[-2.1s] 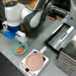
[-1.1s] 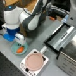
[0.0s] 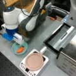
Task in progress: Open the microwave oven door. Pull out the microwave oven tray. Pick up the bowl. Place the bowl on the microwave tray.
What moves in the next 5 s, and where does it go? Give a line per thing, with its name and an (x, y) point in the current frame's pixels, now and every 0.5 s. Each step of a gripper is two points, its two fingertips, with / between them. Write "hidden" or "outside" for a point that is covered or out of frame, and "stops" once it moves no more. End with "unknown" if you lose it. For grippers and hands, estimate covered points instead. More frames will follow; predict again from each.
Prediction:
teal bowl: (20, 48) (20, 48) (20, 48) (20, 48) (20, 48) (18, 47) (18, 47) (18, 48) (19, 48) (20, 47) (22, 46)
orange toy carrot: (21, 50) (21, 50) (21, 50) (21, 50) (21, 50) (18, 48) (17, 48) (17, 48) (17, 48) (21, 50) (25, 49)
gripper: (11, 39)/(18, 44) (10, 40)/(17, 45) (10, 41)/(16, 46) (10, 41)/(16, 46) (10, 41)/(16, 46) (12, 43)/(15, 45) (13, 44)/(14, 45) (13, 44)/(14, 45) (13, 44)/(14, 45) (14, 43)/(14, 43) (15, 42)/(16, 42)

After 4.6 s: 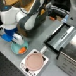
teal bowl: (20, 47) (22, 46) (25, 45) (30, 43) (35, 42) (42, 40) (46, 40) (48, 40) (52, 40) (55, 40) (58, 38)
orange toy carrot: (23, 50) (25, 49) (28, 48) (33, 47) (38, 46) (46, 44) (49, 43) (52, 44) (55, 44) (59, 43) (62, 42)
gripper: (14, 42)/(14, 43) (16, 42)/(16, 42) (19, 40)/(19, 41) (24, 38)/(24, 38) (28, 38)/(28, 38) (36, 36)/(36, 36) (39, 37)/(40, 37) (41, 37)/(41, 37) (45, 37)/(45, 38) (48, 37)/(48, 37) (51, 35)/(51, 35)

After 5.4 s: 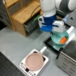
teal bowl: (60, 37) (62, 38) (64, 38) (65, 39) (67, 40) (69, 40) (69, 40) stops
orange toy carrot: (64, 40) (65, 41) (67, 41) (69, 41) (68, 41) (68, 41) (68, 40) stops
gripper: (53, 34)/(53, 34) (54, 35)/(54, 35) (56, 36)/(57, 36) (58, 37)/(58, 37) (61, 38)/(62, 38) (62, 38)/(63, 38) (62, 37)/(63, 37) (59, 37)/(65, 38) (57, 37)/(66, 38) (56, 36)/(65, 38) (55, 35)/(64, 36)

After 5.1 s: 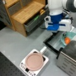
gripper: (55, 34)/(64, 36) (55, 32)/(64, 33) (49, 33)/(58, 35) (42, 35)/(50, 37) (40, 36)/(49, 38) (40, 37)/(49, 38) (40, 38)/(48, 39) (41, 38)/(49, 39) (41, 39)/(49, 40) stops

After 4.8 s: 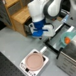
gripper: (41, 39)/(49, 40) (41, 39)/(49, 40) (41, 39)/(49, 40) (41, 39)/(49, 39) (41, 39)/(49, 40) (41, 40)/(50, 42) (43, 41)/(51, 41) (43, 41)/(51, 41) (43, 42)/(51, 42) (43, 42)/(51, 43) (44, 42)/(52, 42)

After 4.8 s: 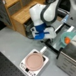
black-framed glass oven door: (61, 38) (61, 38) (61, 38) (61, 38) (61, 38) (61, 38) (61, 38) (61, 37) (61, 37) (62, 36) (63, 36)
gripper: (43, 42)/(51, 42) (44, 43)/(52, 42) (44, 42)/(52, 41) (45, 42)/(52, 40) (45, 42)/(52, 40) (45, 42)/(52, 41) (45, 42)/(52, 41) (46, 43)/(54, 41) (48, 43)/(56, 41) (48, 42)/(56, 41) (49, 40)/(57, 38)

